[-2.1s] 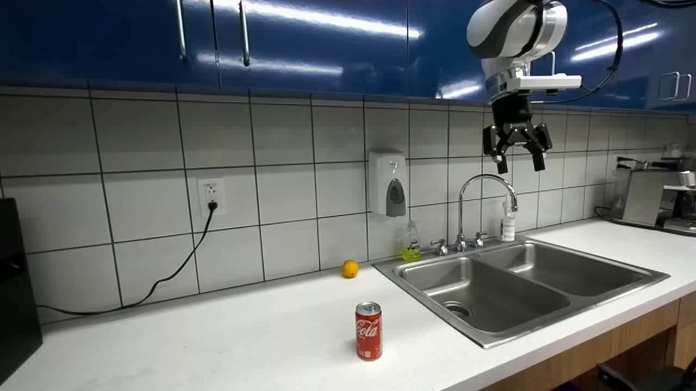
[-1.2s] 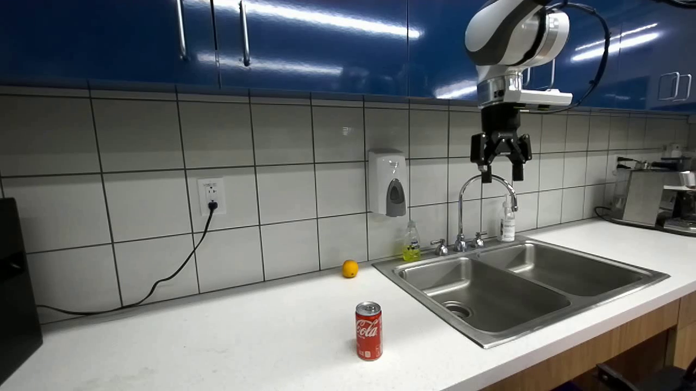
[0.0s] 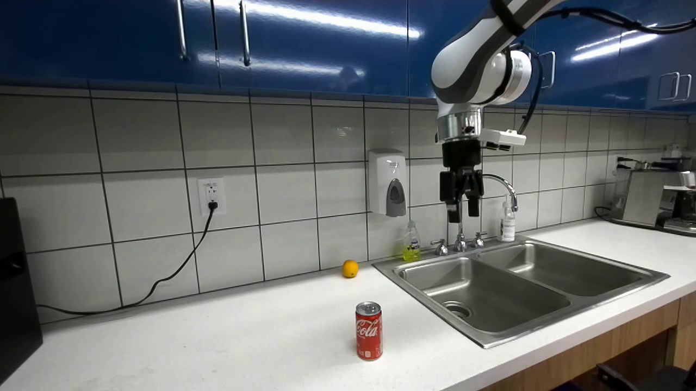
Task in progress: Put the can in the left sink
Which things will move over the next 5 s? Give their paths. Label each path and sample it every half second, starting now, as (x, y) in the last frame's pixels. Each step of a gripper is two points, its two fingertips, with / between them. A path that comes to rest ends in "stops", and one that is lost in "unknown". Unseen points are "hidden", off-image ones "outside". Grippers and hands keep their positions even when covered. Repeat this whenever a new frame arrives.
gripper: (472, 216)/(456, 223) (463, 235)/(452, 243) (465, 244)/(453, 252) (459, 248)/(436, 258) (444, 261)/(420, 275) (419, 274)/(395, 289) (406, 294)/(380, 310) (401, 307)/(376, 323) (390, 313)/(366, 329) (383, 315)/(360, 332) (379, 313)/(357, 329)

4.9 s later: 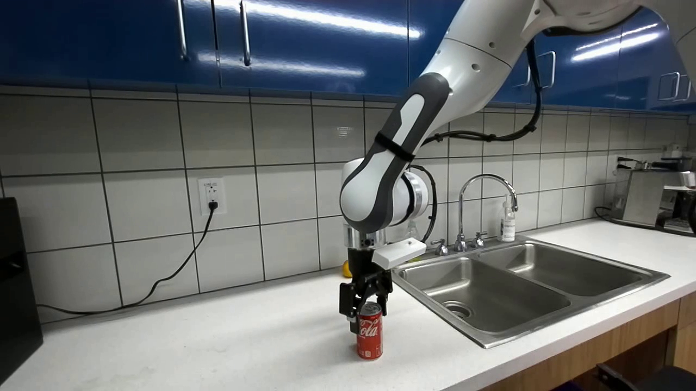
red Coca-Cola can: (369, 331) (370, 330) (371, 327) (370, 319) (369, 300) (384, 276) (414, 259) (443, 251) (464, 251) (477, 264) (484, 276)
gripper: (380, 314)/(357, 331) (379, 312)/(360, 327) (377, 315)/(363, 326) (376, 310)/(362, 321) (372, 289)/(357, 299) (389, 265)/(375, 273) (422, 252)/(407, 257) (450, 244)/(434, 248) (474, 243)/(457, 247) (488, 255)/(470, 258) (494, 275)/(476, 277)

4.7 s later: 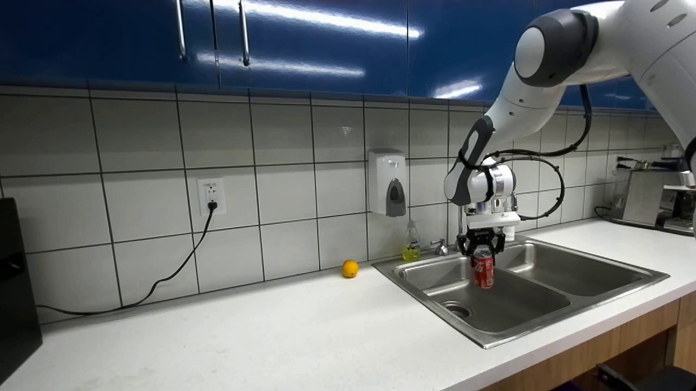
red Coca-Cola can: (483, 269) (485, 283) (487, 296) (489, 309) stops
gripper: (492, 264)/(474, 266) (496, 285)/(477, 286) (497, 300)/(479, 301) (499, 303)/(480, 305) (501, 302)/(479, 305) (499, 288)/(473, 291) (493, 269)/(467, 272) (497, 266)/(473, 271) (512, 266)/(489, 272) (532, 266)/(508, 273) (545, 256)/(520, 263)

